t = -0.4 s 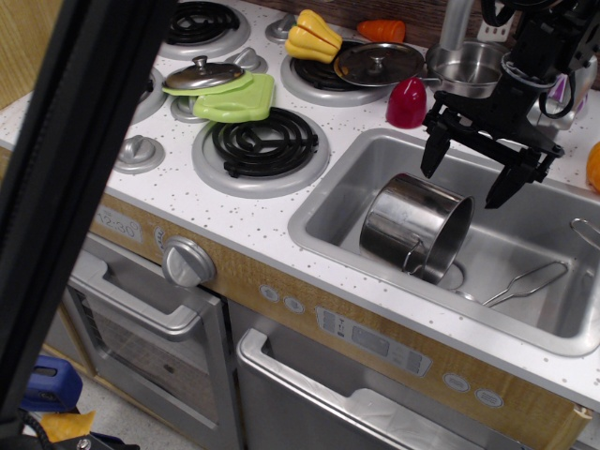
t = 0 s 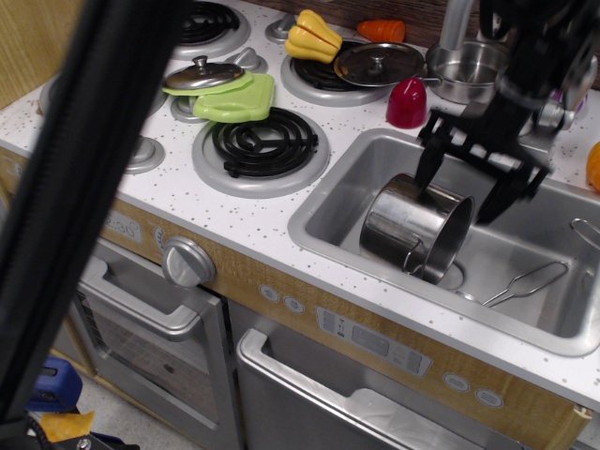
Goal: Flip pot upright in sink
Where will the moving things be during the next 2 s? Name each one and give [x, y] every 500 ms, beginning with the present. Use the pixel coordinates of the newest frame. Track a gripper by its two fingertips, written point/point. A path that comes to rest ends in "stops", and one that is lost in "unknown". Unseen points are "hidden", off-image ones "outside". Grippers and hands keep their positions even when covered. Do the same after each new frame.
tall steel pot: [416, 229] [415, 229] [414, 229] [404, 224] [419, 230]
black robot gripper: [419, 187]/[480, 223] [429, 188]/[475, 237] [419, 189]/[450, 233] [398, 180]/[418, 209] [382, 196]/[396, 207]

